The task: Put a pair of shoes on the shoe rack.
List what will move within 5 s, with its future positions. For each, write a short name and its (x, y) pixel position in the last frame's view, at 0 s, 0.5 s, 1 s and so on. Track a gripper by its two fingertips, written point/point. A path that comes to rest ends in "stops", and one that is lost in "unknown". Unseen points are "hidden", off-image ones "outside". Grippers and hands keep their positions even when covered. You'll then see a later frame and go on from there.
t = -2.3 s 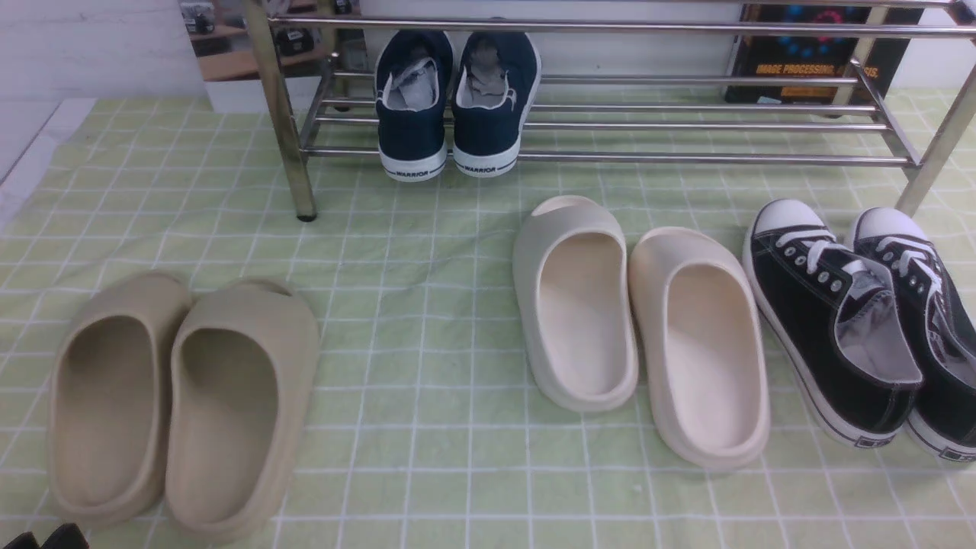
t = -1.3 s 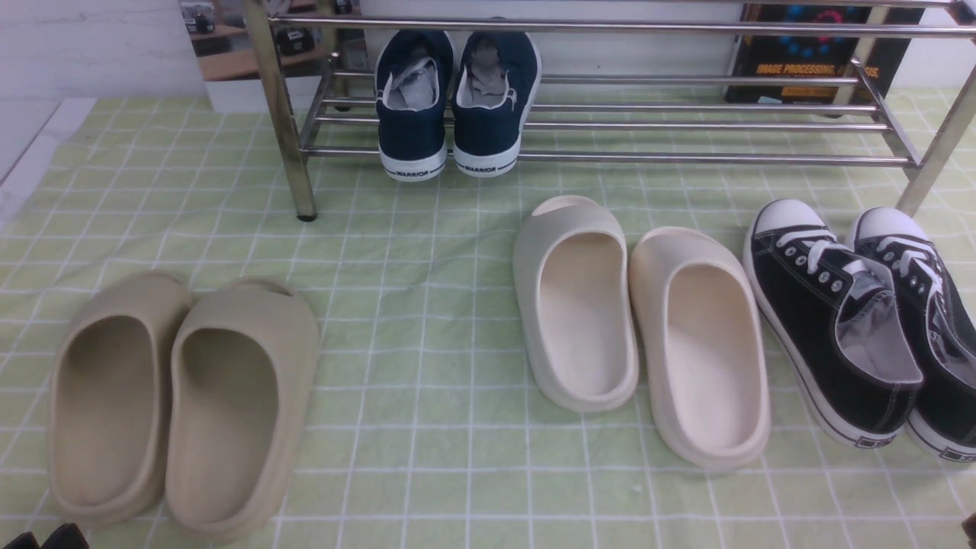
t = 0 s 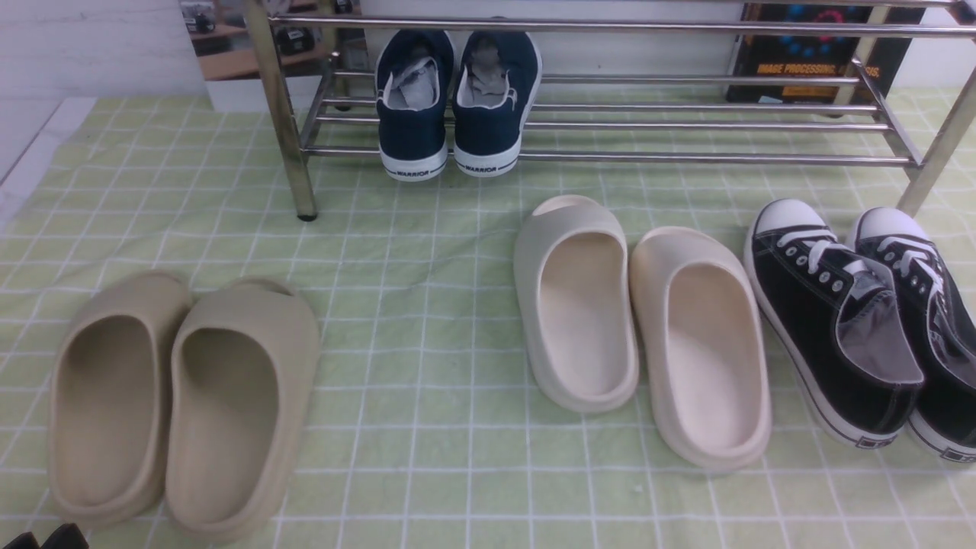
black canvas sneaker with white toe cap: (833, 322) (833, 322) (839, 324) (834, 249) (780, 164) (735, 130) (726, 120) stops
black canvas sneaker with white toe cap: (920, 332) (920, 332) (920, 332) (920, 332) (920, 332) (920, 332) (920, 332) (920, 332) (920, 332) (918, 332) (911, 272)
robot's right gripper: outside (865, 376)/(914, 356) (826, 389)/(838, 385) (859, 286)/(861, 285) (775, 207)/(777, 207) (726, 158)/(728, 157) (711, 141)/(731, 130) (772, 138)/(820, 119) (920, 322)/(972, 307) (887, 390)/(932, 381) (928, 388)/(933, 386)

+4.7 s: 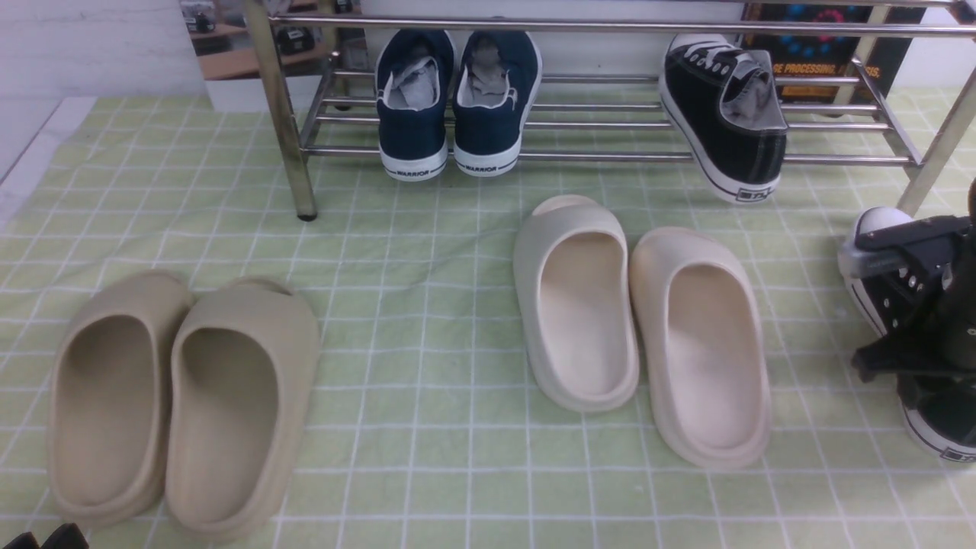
black canvas sneaker with white toe cap: (917, 332) (907, 232) (901, 165) (851, 126) (827, 117) stops
robot's right gripper: (895, 405)/(921, 398) (934, 324)/(939, 323) (892, 231)/(896, 230) (832, 168)/(836, 166) (808, 152)/(812, 150) (821, 133)/(867, 115) (886, 69)/(901, 66) outside outside outside outside

